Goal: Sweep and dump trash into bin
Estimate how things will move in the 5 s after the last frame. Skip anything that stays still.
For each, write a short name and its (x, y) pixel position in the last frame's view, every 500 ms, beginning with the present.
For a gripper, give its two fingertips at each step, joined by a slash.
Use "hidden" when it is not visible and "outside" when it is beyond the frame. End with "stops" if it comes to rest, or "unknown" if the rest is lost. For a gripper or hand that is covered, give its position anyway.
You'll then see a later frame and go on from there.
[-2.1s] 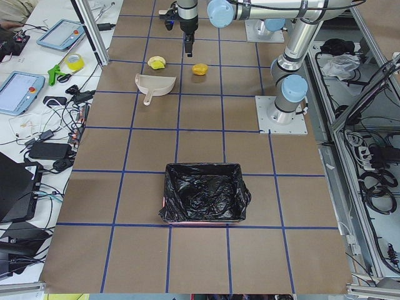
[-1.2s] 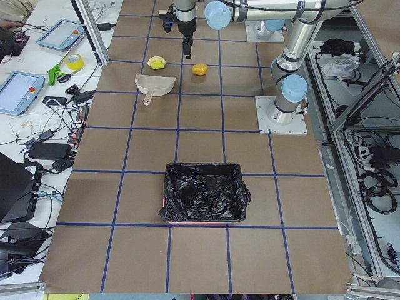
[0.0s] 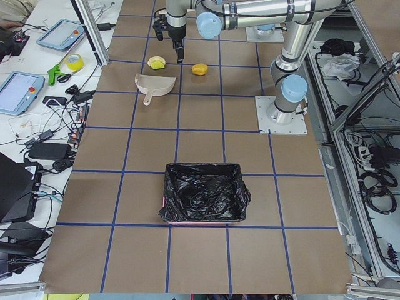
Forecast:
beige hand brush with black bristles: hidden hidden hidden hidden hidden hidden (168, 14) (169, 29) (169, 35) stops
robot's left gripper: (179, 63)/(175, 50) (175, 63)/(164, 51) (170, 66)/(154, 58) (162, 77)/(146, 71) (155, 86)/(139, 81) (154, 93)/(139, 90) (155, 97)/(139, 95) (152, 98)/(142, 96) (149, 97)/(144, 97) stops
robot's right gripper: (182, 8)/(181, 0) (190, 13)/(189, 5) (192, 13)/(191, 6) (193, 12)/(192, 9) (192, 11)/(192, 9) (189, 5)/(188, 2) (186, 13)/(186, 10) (187, 30)/(187, 27) (187, 36)/(187, 33) stops

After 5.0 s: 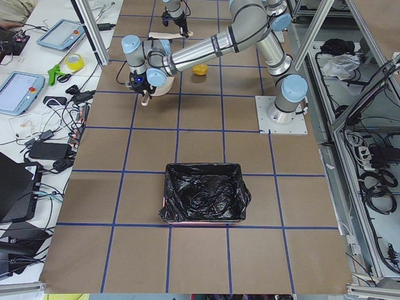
beige hand brush with black bristles: (169, 36) hidden hidden hidden hidden hidden hidden (168, 75) hidden hidden hidden
robot's right gripper: (187, 38)/(187, 34) (186, 41)/(186, 38) (184, 49)/(184, 45) (184, 51)/(184, 48) (184, 53)/(185, 49) (185, 59)/(186, 56) (185, 69)/(186, 65) (183, 77)/(184, 74) (181, 77)/(182, 74) (182, 60)/(182, 57) (188, 41)/(188, 38)

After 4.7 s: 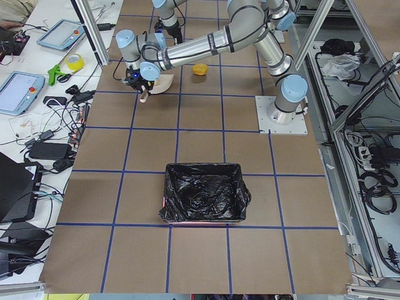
beige dustpan: (154, 83) (161, 83) (169, 84) (176, 86) (182, 86) (188, 87) (191, 88) stops
beige hand brush with black bristles: hidden (186, 32) (192, 33) (201, 33) (201, 33) (201, 34) (200, 35) (199, 36) hidden hidden (207, 70)
robot's left gripper: (150, 95)/(144, 95) (155, 96)/(150, 95) (163, 95)/(157, 95) (171, 98)/(165, 98) (179, 101)/(174, 100) (187, 100)/(181, 100) (188, 100)/(183, 100) stops
robot's right gripper: (183, 50)/(183, 47) (196, 36)/(196, 33) (217, 31)/(217, 28) (221, 32)/(220, 29) (221, 32)/(220, 29) (220, 32)/(220, 29) (220, 33)/(220, 30) (218, 38)/(217, 35) (219, 51)/(220, 47) (226, 65)/(227, 61) (225, 71)/(226, 68)

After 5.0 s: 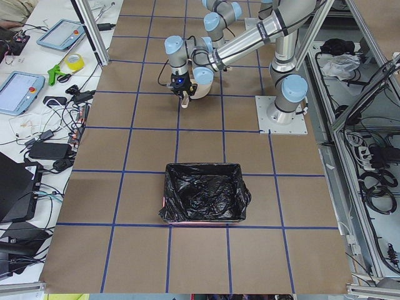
beige dustpan: (192, 88) (192, 88) (191, 88) (191, 88) (190, 86) (185, 81) (178, 76) (174, 75) (178, 84) (185, 95) (199, 112)
beige hand brush with black bristles: (208, 70) (205, 75) (203, 80) (203, 78) (203, 74) hidden (196, 31) (192, 17) (183, 10) (174, 7) (174, 9)
yellow sponge piece: hidden hidden hidden hidden hidden hidden hidden hidden hidden (180, 95) (191, 113)
pale yellow croissant: hidden hidden hidden hidden hidden hidden hidden (172, 73) (177, 81) (183, 93) (195, 110)
orange bread roll: hidden (194, 74) (192, 78) hidden hidden hidden hidden hidden hidden (179, 91) (190, 108)
robot's left gripper: (190, 101)/(184, 101) (190, 101)/(184, 101) (189, 101)/(184, 101) (189, 100)/(183, 100) (188, 99)/(183, 99) (186, 94)/(180, 94) (179, 90)/(173, 90) (174, 91)/(168, 90) (174, 99)/(167, 99) (182, 116)/(175, 115) (192, 133)/(185, 133)
robot's right gripper: (225, 71)/(227, 68) (222, 76)/(223, 73) (219, 82)/(219, 79) (218, 82)/(218, 79) (220, 73)/(220, 70) (217, 53)/(217, 50) (213, 32)/(212, 29) (211, 16)/(210, 14) (202, 10)/(202, 7) (191, 7)/(191, 5) (191, 9)/(191, 6)

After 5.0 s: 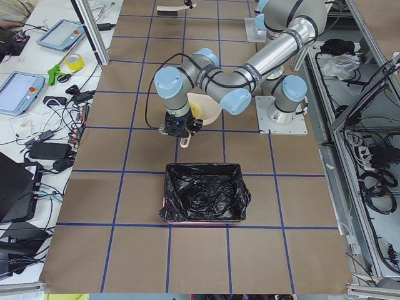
beige dustpan: (199, 112) (208, 131) (216, 150) (225, 168) (218, 182) (210, 195) (203, 206) (200, 205) (198, 204) (195, 202) (191, 199)
yellow sponge piece: (191, 112) (198, 131) (204, 150) (210, 169) (202, 183) (194, 196) (186, 207) (185, 203) (184, 199) (183, 194) (182, 189)
pale yellow croissant: (195, 110) (202, 128) (210, 146) (217, 164) (211, 178) (203, 193) (197, 204) (196, 202) (195, 199) (192, 193) (190, 187)
orange bread roll: (190, 108) (197, 127) (203, 145) (210, 163) (202, 175) (194, 187) (190, 195) (210, 187) (224, 180) (217, 179) (211, 178)
robot's left gripper: (192, 133)/(185, 132) (198, 149)/(190, 148) (206, 169)/(198, 167) (209, 193)/(201, 190) (200, 222)/(193, 218) (189, 234)/(182, 229) (175, 232)/(169, 226) (170, 230)/(164, 224) (169, 226)/(164, 219) (168, 227)/(162, 221) (164, 211)/(158, 205)
robot's right gripper: (191, 9)/(191, 6) (193, 10)/(192, 8) (192, 11)/(192, 9) (192, 12)/(192, 8) (190, 10)/(190, 3) outside outside outside outside outside outside

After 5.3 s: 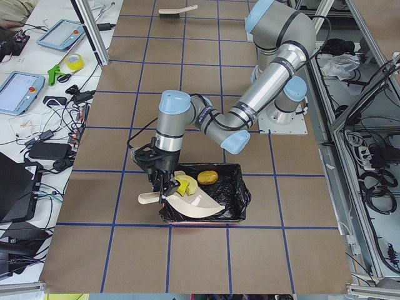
beige dustpan: (189, 198) (187, 200) (184, 201) (180, 201) (174, 197) (170, 193) (168, 188) (168, 184) (170, 184) stops
yellow sponge piece: (181, 186) (183, 187) (183, 187) (179, 189) (175, 187) (172, 184) (171, 181) (172, 179) (174, 179) (176, 180) (178, 183)
robot's left gripper: (161, 203)/(156, 197) (161, 197)/(155, 192) (158, 197)/(153, 192) (152, 193)/(147, 188) (149, 187)/(144, 182) (144, 177)/(139, 173) (142, 171)/(138, 167) (142, 166)/(138, 162) (143, 164)/(139, 161) (149, 165)/(145, 162) (148, 164)/(143, 160)

